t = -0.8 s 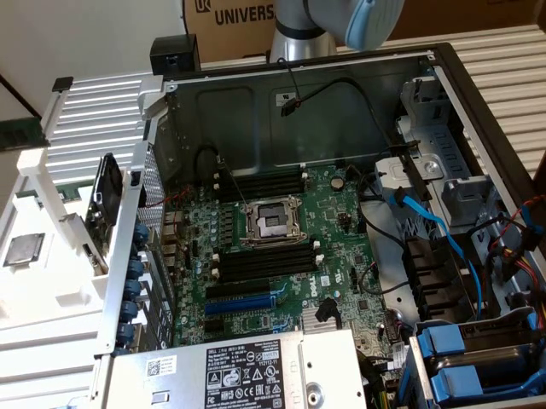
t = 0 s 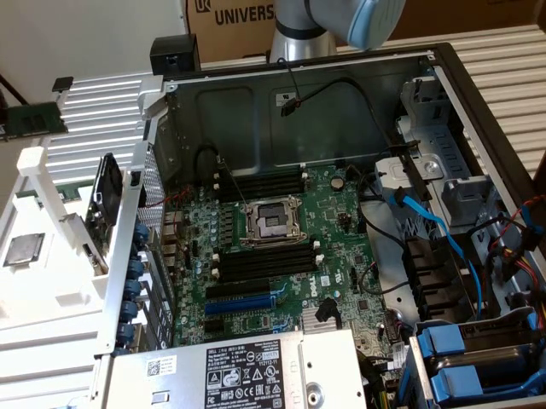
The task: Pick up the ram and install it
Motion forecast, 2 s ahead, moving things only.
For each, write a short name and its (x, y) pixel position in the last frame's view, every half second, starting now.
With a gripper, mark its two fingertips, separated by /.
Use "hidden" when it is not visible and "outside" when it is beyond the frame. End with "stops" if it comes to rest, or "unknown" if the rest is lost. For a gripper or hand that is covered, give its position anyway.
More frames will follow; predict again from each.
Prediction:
green RAM stick: (7, 124) (23, 117) (37, 114) (48, 111) (59, 110)
robot gripper: (1, 124)/(0, 120) (17, 118)/(17, 114) (30, 114)/(31, 110) (43, 112)/(43, 108) (55, 111)/(56, 106)

